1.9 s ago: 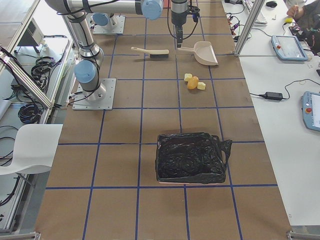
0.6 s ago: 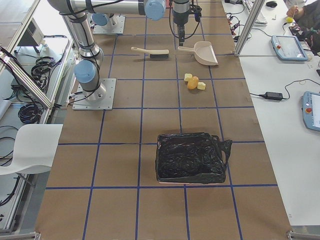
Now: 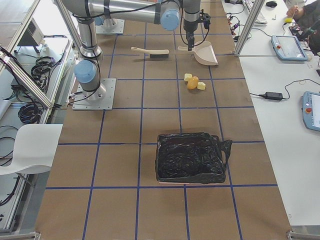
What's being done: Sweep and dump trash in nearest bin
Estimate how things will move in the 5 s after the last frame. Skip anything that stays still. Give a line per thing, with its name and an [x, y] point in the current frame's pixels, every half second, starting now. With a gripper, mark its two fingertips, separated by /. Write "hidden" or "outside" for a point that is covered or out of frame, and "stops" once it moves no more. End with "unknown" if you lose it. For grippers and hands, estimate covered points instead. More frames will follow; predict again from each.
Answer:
robot's left gripper: [161, 15]/[160, 23] [148, 29]/[146, 38] [141, 43]/[139, 51] [138, 47]/[136, 54] [137, 50]/[135, 55] [137, 51]/[136, 54] [138, 46]/[137, 48] [142, 27]/[142, 29] [156, 3]/[156, 5] outside outside
robot's right gripper: [189, 41]/[191, 51] [190, 45]/[193, 54] [190, 48]/[192, 57] [188, 49]/[190, 58] [186, 49]/[189, 58] [184, 46]/[187, 55] [185, 45]/[188, 55] [185, 46]/[188, 55] [181, 40]/[184, 50] [180, 38]/[183, 47] [181, 41]/[183, 49]

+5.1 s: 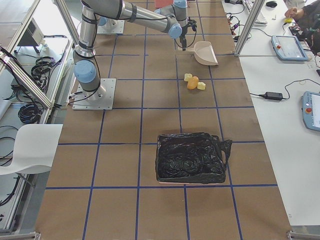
beige dustpan: [203, 53] [203, 53] [203, 53] [203, 53] [203, 53] [203, 53] [204, 52] [205, 51] [210, 51] [208, 56] [206, 76]
robot's left gripper: outside outside outside outside outside outside outside outside outside outside [160, 1]/[159, 2]
robot's right gripper: [182, 42]/[184, 50] [183, 43]/[185, 51] [183, 46]/[185, 54] [183, 47]/[185, 54] [183, 47]/[184, 53] [182, 48]/[183, 53] [182, 49]/[182, 52] [183, 47]/[184, 50] [188, 48]/[189, 51] [186, 55]/[189, 58] [183, 77]/[188, 80]

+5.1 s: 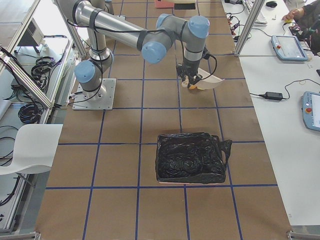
beige hand brush: [181, 4] [181, 15] [181, 27] [181, 40] [183, 55] [183, 62] [182, 66] hidden hidden hidden hidden
beige dustpan: [205, 81] [200, 89] [195, 97] [193, 101] [193, 101] [192, 101] [192, 100] [193, 99] [193, 99] stops
robot's left gripper: [160, 1]/[159, 3] [160, 2]/[159, 4] [161, 15]/[161, 17] [166, 39]/[165, 42] [165, 54]/[166, 57] [165, 65]/[166, 68] [164, 71]/[165, 73] [165, 72]/[166, 75] [168, 76]/[169, 78] [168, 77]/[169, 80] [168, 78]/[169, 81]
robot's right gripper: [184, 83]/[188, 86] [189, 106]/[194, 108] [193, 114]/[198, 115] [193, 116]/[198, 117] [192, 116]/[198, 117] [191, 116]/[196, 117] [192, 115]/[197, 115] [193, 113]/[198, 114] stops

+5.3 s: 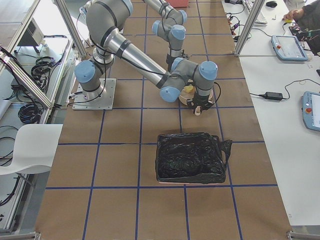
beige hand brush: [187, 83] [187, 85] [186, 82] [183, 77] [182, 64] [177, 47] [163, 45] [160, 47] [157, 48] [156, 49] [155, 50]
beige dustpan: [195, 97] [195, 97] [196, 97] [197, 97] [199, 96] [203, 99] [208, 107] [205, 120] [202, 133] [197, 146] [191, 159]
orange bread roll: hidden hidden hidden hidden hidden hidden [208, 108] [202, 121] [196, 135] [191, 144] [187, 152]
yellow sponge piece: [189, 89] [187, 93] [187, 94] [187, 94] [188, 93] [190, 94] hidden hidden [189, 127] hidden hidden
yellow sponge piece: hidden hidden hidden hidden hidden hidden [214, 103] [211, 116] [208, 129] [203, 139] [196, 148]
robot's left gripper: [168, 79]/[168, 81] [165, 80]/[164, 83] [166, 79]/[164, 81] [166, 76]/[164, 78] [166, 62]/[164, 64] [159, 40]/[159, 43] [145, 41]/[144, 43] [139, 43]/[138, 46] [140, 45]/[139, 47] stops
robot's right gripper: [194, 112]/[200, 113] [194, 112]/[200, 113] [194, 113]/[200, 113] [194, 113]/[200, 113] [196, 111]/[201, 112] [196, 115]/[201, 116] [197, 122]/[203, 123] [190, 130]/[196, 133] [163, 161]/[169, 166] [150, 176]/[155, 181] [156, 176]/[163, 180]

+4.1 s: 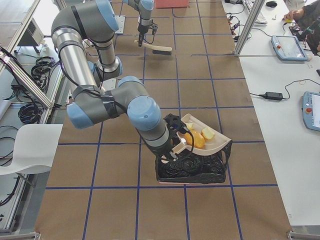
beige dustpan: [202, 137] [196, 150] [190, 162] [197, 152] [208, 137] [215, 120] [216, 103] [217, 85] [216, 70] [210, 59] [206, 55]
orange bread roll: [194, 139] [190, 147] [186, 154] [185, 158] [185, 160] stops
yellow sponge piece: [189, 127] hidden hidden hidden hidden [177, 148] stops
yellow sponge piece: [207, 133] [201, 142] [194, 151] stops
robot's left gripper: [140, 46]/[139, 48] [140, 47]/[139, 49] [139, 47]/[139, 50] [140, 44]/[138, 51] [143, 40]/[141, 48] [156, 18]/[154, 25] [164, 6]/[161, 12] outside/[165, 2] outside stops
robot's right gripper: [156, 169]/[162, 174] [151, 177]/[157, 182] [159, 174]/[166, 179] [166, 171]/[174, 175] [180, 159]/[189, 162] [193, 123]/[200, 126] [201, 95]/[207, 98] [198, 79]/[202, 82] [193, 69]/[196, 72] [187, 55]/[189, 58] [182, 48]/[183, 51]

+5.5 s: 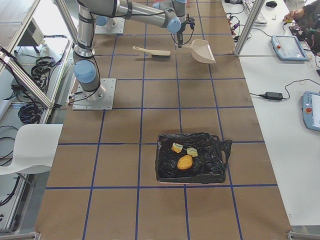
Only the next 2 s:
beige hand brush: [154, 53] [153, 57] [153, 61] stops
robot's right gripper: [179, 45]/[179, 48] [178, 45]/[178, 48] [177, 45]/[177, 47] [179, 42]/[181, 49] [179, 36]/[182, 45]

